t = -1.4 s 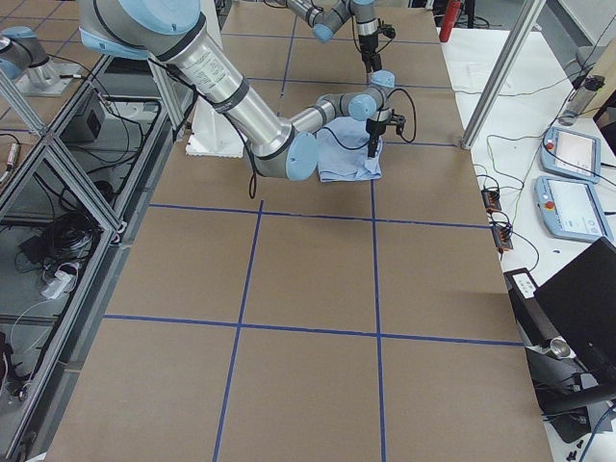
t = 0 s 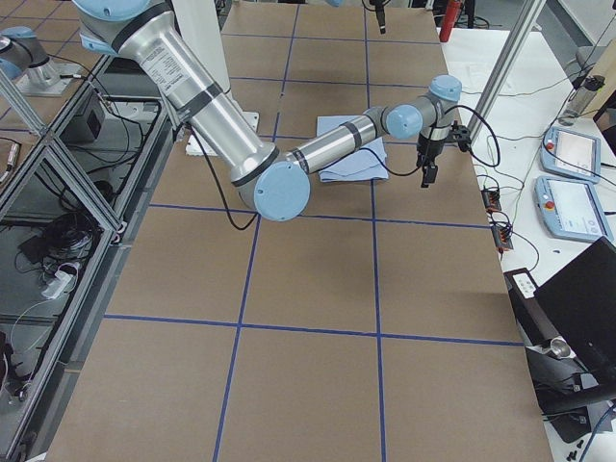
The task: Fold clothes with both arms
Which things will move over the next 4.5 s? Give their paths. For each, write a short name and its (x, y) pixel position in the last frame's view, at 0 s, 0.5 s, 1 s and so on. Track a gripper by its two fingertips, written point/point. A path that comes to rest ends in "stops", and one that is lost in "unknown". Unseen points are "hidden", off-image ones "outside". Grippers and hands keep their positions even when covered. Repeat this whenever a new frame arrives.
robot's left gripper: (381, 26)/(382, 35) outside/(373, 7) outside outside/(348, 3) outside/(347, 1) stops
robot's right gripper: (418, 167)/(423, 186) (405, 237)/(414, 265) (364, 283)/(374, 315) (348, 286)/(355, 319) (332, 283)/(333, 316) (334, 291)/(336, 324) stops

